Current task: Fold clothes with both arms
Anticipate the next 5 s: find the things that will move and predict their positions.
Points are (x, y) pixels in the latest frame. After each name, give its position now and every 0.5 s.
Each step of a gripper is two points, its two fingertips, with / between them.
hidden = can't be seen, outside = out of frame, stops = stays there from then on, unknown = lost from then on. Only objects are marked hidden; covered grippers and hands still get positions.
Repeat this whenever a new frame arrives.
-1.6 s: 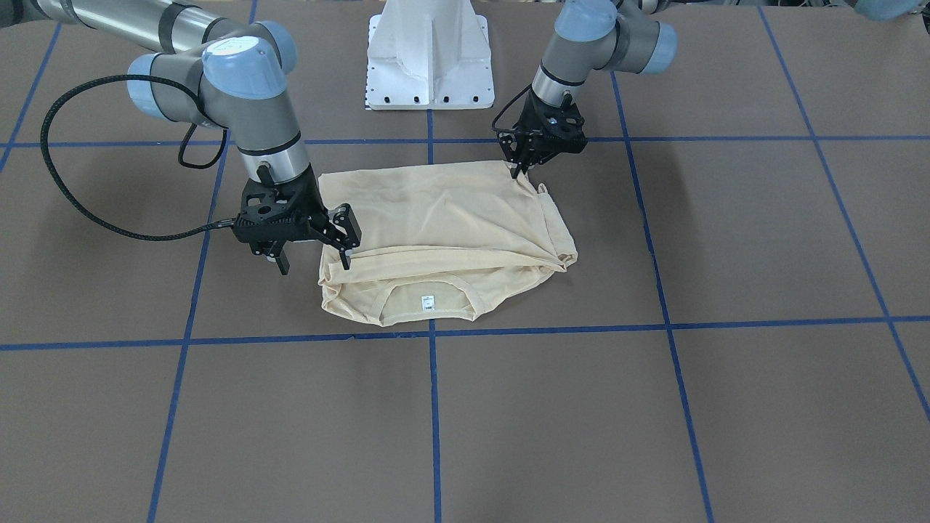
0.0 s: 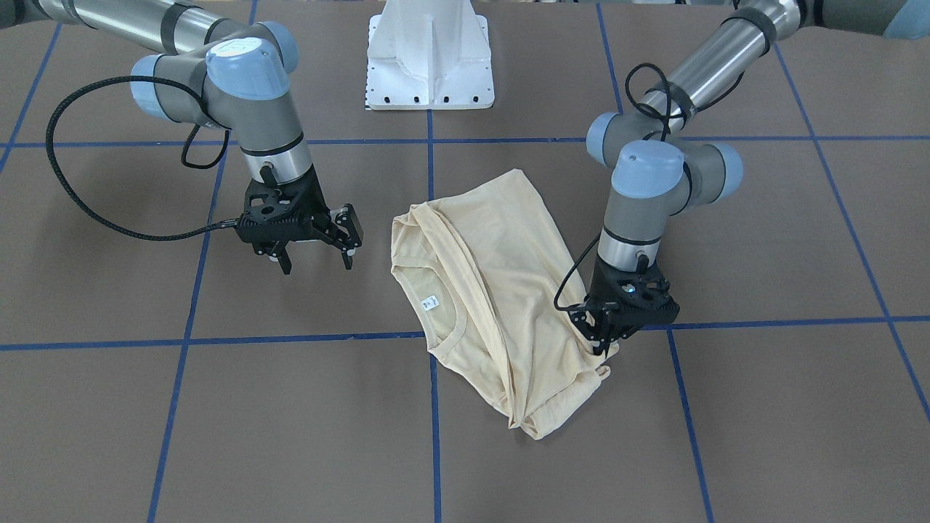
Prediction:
cream T-shirt: (498, 296) (498, 332) (505, 344) (510, 349) (510, 349) (510, 349) (510, 349) (504, 344) (492, 333) (480, 322) (471, 314)
robot's left gripper: (598, 356)/(597, 356) (576, 424)/(576, 424) (606, 443)/(591, 442) (643, 431)/(584, 421) (660, 415)/(601, 403) (662, 414)/(602, 402) (663, 413)/(604, 402) (663, 413)/(604, 401) (662, 412)/(603, 400) stops
robot's right gripper: (347, 267)/(291, 271) (352, 263)/(297, 268) (359, 260)/(304, 265) (386, 260)/(333, 261) (425, 260)/(382, 254) (437, 263)/(407, 258) (435, 263)/(410, 258) (433, 262)/(414, 258) (421, 260)/(420, 260) (392, 235)/(392, 235) (370, 201)/(370, 201)

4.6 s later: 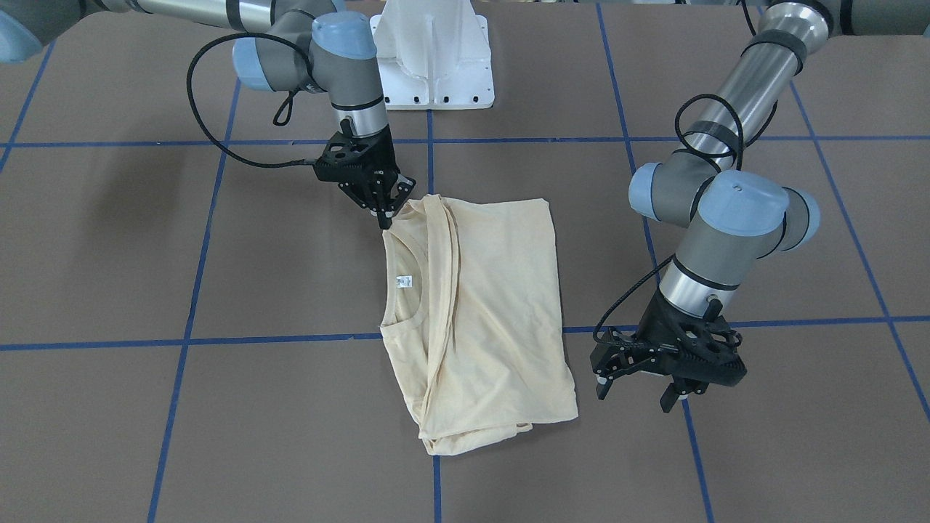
cream T-shirt: (478, 321) (470, 313) (461, 305) (453, 297) stops
robot's left gripper: (660, 408)/(601, 396) (660, 406)/(600, 393) (660, 404)/(601, 391) (660, 398)/(602, 384) (664, 378)/(608, 363) (664, 377)/(608, 362) (664, 377)/(608, 362) (664, 377)/(608, 362) (663, 377)/(608, 362) (664, 362)/(608, 348) (627, 286)/(577, 276)
robot's right gripper: (388, 229)/(387, 229) (370, 201)/(369, 200) (371, 202)/(366, 202) (418, 203)/(376, 202) (452, 220)/(403, 216) (440, 222)/(393, 219) (437, 225)/(391, 222) (424, 228)/(378, 224) (354, 224)/(305, 220) (366, 212)/(312, 212) (385, 203)/(333, 207)

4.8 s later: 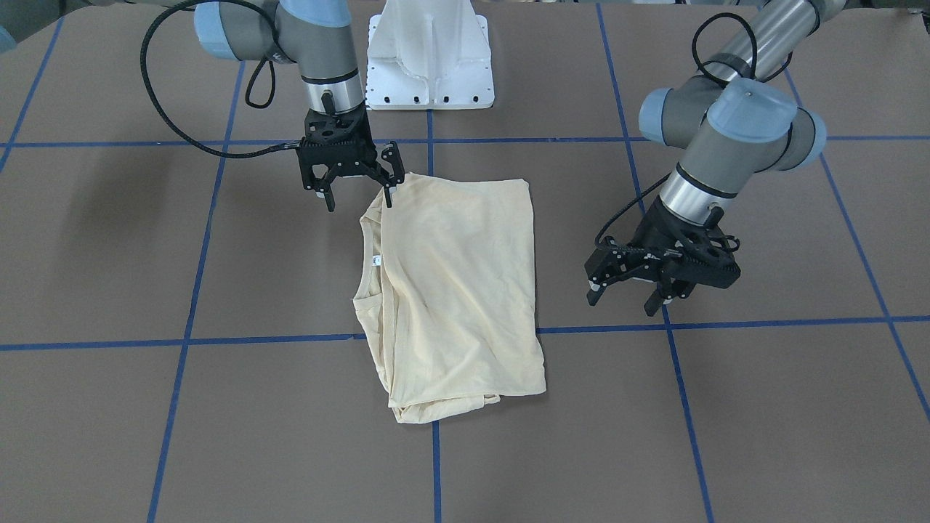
robot's left gripper: (646, 316)/(593, 306) (582, 228)/(538, 221) (543, 196)/(507, 193) (533, 193)/(504, 191) (519, 191)/(506, 191) (511, 189)/(510, 189) stops
robot's right gripper: (387, 206)/(334, 210) (381, 200)/(330, 203) (379, 199)/(328, 202) (379, 199)/(328, 202) (380, 199)/(329, 201) (386, 195)/(337, 197) (393, 197)/(351, 194) (394, 208)/(358, 204) (394, 212)/(368, 209) (390, 212)/(373, 211) (383, 210)/(383, 210)

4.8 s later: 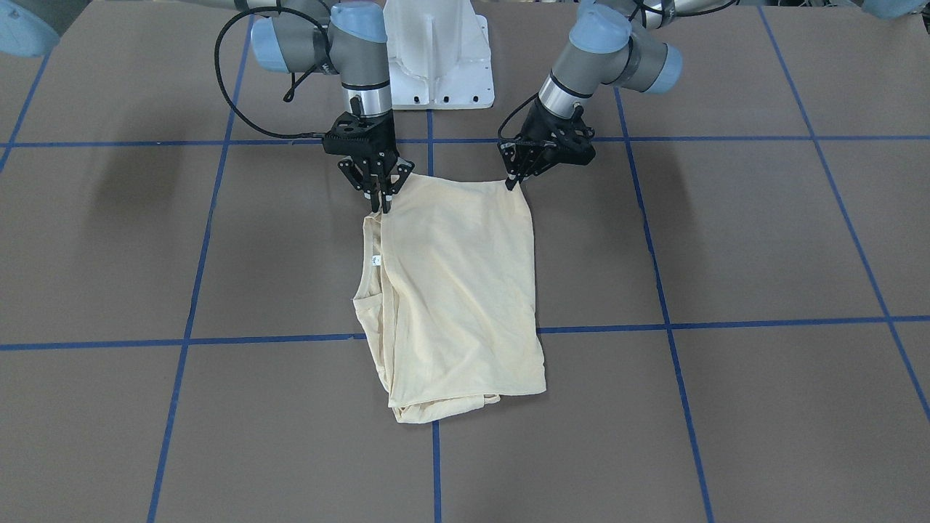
cream T-shirt: (452, 296) (452, 293) (449, 269) (444, 228) (441, 206) (444, 229) (446, 251) (453, 259) (459, 267) stops
robot's left gripper: (510, 188)/(508, 188) (505, 181)/(504, 181) (493, 143)/(492, 142) (485, 82)/(484, 81) (491, 108)/(490, 107) (511, 155)/(509, 155) (525, 222)/(523, 222) (542, 270)/(539, 270) (576, 285)/(538, 283) (605, 290)/(550, 281) (606, 290)/(551, 281)
robot's right gripper: (384, 211)/(381, 211) (386, 204)/(386, 204) (378, 171)/(378, 171) (353, 125)/(353, 125) (371, 152)/(371, 152) (376, 205)/(376, 205) (381, 246)/(381, 246) (386, 275)/(385, 275) (410, 279)/(382, 278) (443, 260)/(391, 261) (442, 266)/(397, 268)

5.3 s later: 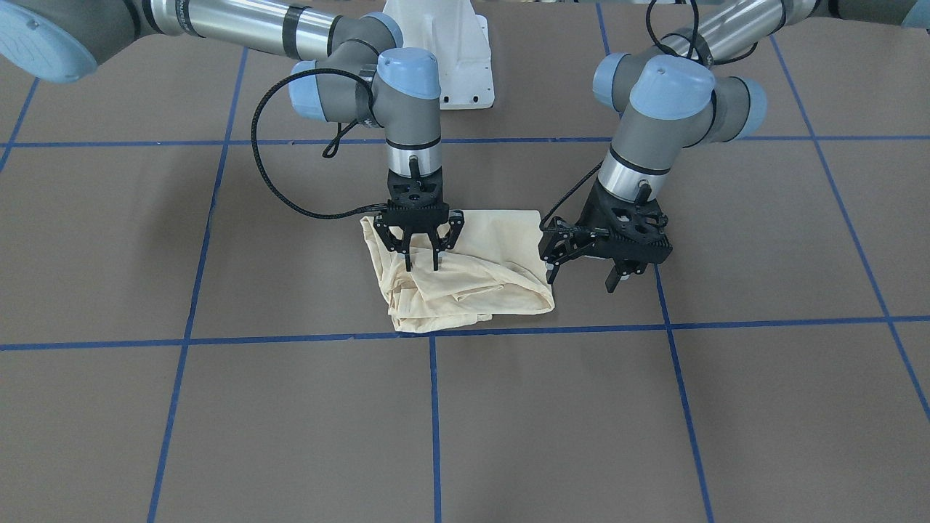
robot's left gripper: (606, 290)/(551, 281) (606, 290)/(551, 282) (606, 290)/(551, 282) (606, 290)/(551, 281) (628, 260)/(570, 247) (768, 203)/(697, 190) outside/(925, 155) outside outside outside outside
robot's right gripper: (438, 267)/(407, 269) (415, 280)/(415, 280) (410, 321)/(410, 321) (417, 358)/(401, 358) (412, 357)/(354, 359) (228, 296)/(155, 306) outside outside outside stops

